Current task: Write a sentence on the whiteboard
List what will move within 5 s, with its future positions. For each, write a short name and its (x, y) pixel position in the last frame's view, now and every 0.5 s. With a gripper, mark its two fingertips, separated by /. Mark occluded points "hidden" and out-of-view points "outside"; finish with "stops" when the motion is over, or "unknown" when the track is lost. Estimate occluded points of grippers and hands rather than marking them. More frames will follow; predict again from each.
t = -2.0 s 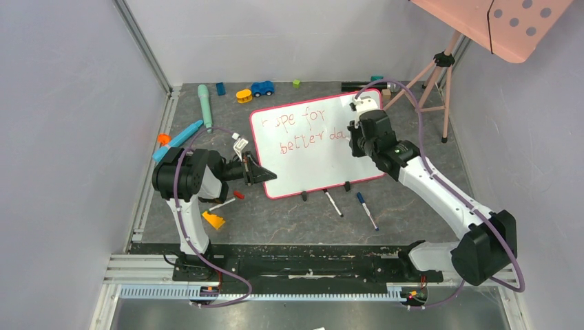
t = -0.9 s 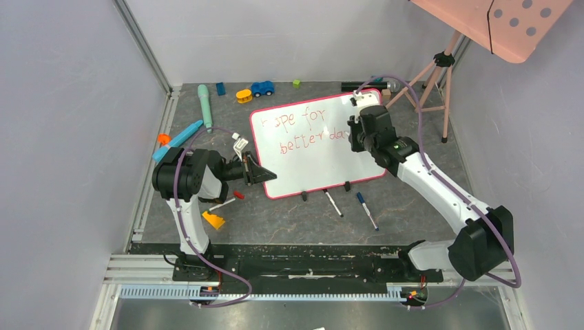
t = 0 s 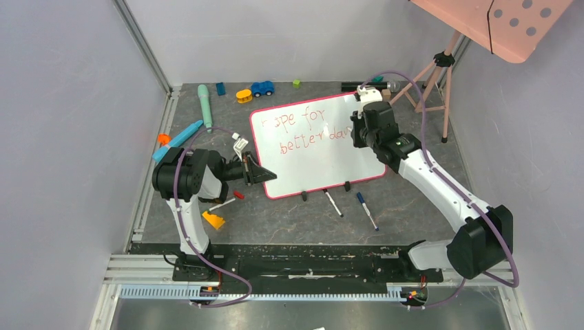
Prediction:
white marker with red tip: (363, 131) (362, 147) (360, 147) (360, 143) (364, 137) (367, 132) (367, 134) (367, 137) (365, 140) (365, 136) (365, 134)
robot's right gripper: (354, 133)/(356, 133) (355, 150)/(356, 149) (352, 149)/(353, 149) (357, 137)/(358, 137) (359, 134)/(361, 134) (359, 133)/(360, 132) (357, 137)/(358, 136) (361, 139)/(362, 139) (356, 142)/(358, 142) (359, 131)/(360, 131) (359, 131)/(360, 131)

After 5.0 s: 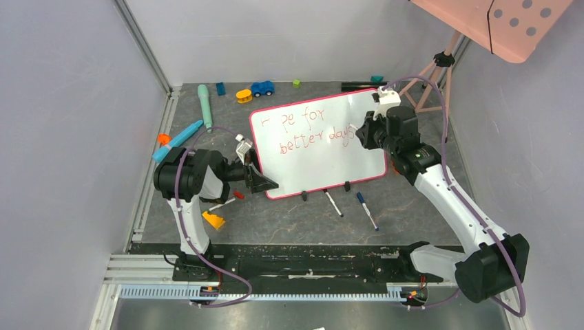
white marker with red tip: (365, 134) (365, 133) (365, 131) (364, 125) (366, 122) (366, 122) (364, 122) (362, 124) (352, 131) (318, 136) (288, 146)
red marker cap: (239, 195) (239, 195) (239, 195) (239, 195) (239, 195) (239, 195) (239, 195) (241, 194) (242, 185) (251, 161) (260, 144)
robot's left gripper: (278, 173)/(278, 185) (275, 170)/(277, 181) (257, 159)/(269, 169) (230, 142)/(247, 135) (202, 182)/(221, 166) (226, 186)/(235, 175) (229, 191)/(237, 181) (232, 195)/(239, 188) (235, 192)/(236, 190) (243, 151)/(244, 149) (255, 144)/(255, 141)
robot's right gripper: (358, 131)/(360, 131) (358, 129)/(360, 129) (359, 128)/(360, 128) (358, 123)/(360, 123) (364, 117)/(365, 117) (360, 122)/(361, 122) (359, 122)/(361, 122) (362, 125)/(363, 125) (358, 132)/(359, 132) (314, 140)/(315, 140) (288, 146)/(289, 145)

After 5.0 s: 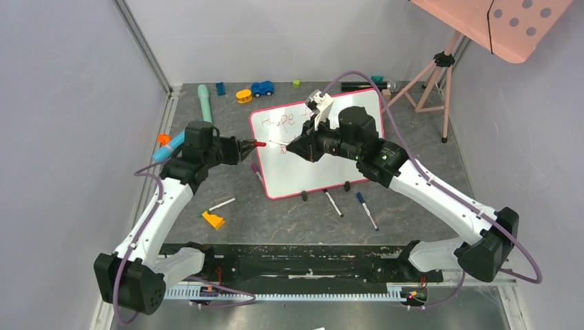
white marker with red tip: (288, 146) (291, 147) (291, 146) (292, 146) (293, 145) (302, 147) (313, 154) (333, 174) (346, 200) (351, 206) (358, 199)
red marker cap: (260, 144) (268, 141) (269, 141) (271, 142) (274, 144) (284, 147) (298, 156) (320, 180) (333, 206) (337, 206) (344, 194)
robot's left gripper: (254, 144)/(254, 142) (262, 141)/(262, 139) (263, 142)/(263, 140) (265, 143)/(264, 141) (267, 144)/(267, 142) (279, 145)/(279, 143) (283, 154)/(284, 150) (274, 168)/(285, 145) (238, 166)/(256, 150) (225, 174)/(245, 160) (222, 173)/(243, 161)
robot's right gripper: (288, 145)/(289, 144) (290, 148)/(291, 147) (291, 146)/(292, 145) (290, 145)/(291, 144) (290, 146)/(291, 145) (293, 148)/(294, 147) (299, 151)/(300, 151) (331, 182)/(332, 181) (335, 209)/(336, 208) (342, 207)/(343, 206) (347, 201)/(348, 200)

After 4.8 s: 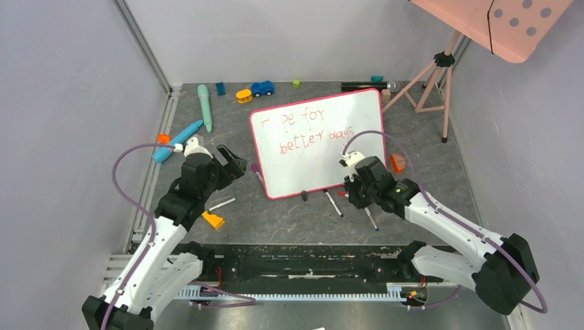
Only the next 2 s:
robot's left gripper: (224, 174)/(244, 161) (219, 174)/(242, 163) (216, 175)/(239, 167) (199, 172)/(223, 164) (202, 169)/(226, 164)
robot's right gripper: (349, 199)/(351, 199) (344, 204)/(353, 199) (359, 181)/(379, 175) (402, 175)/(424, 180) (400, 172)/(427, 178)

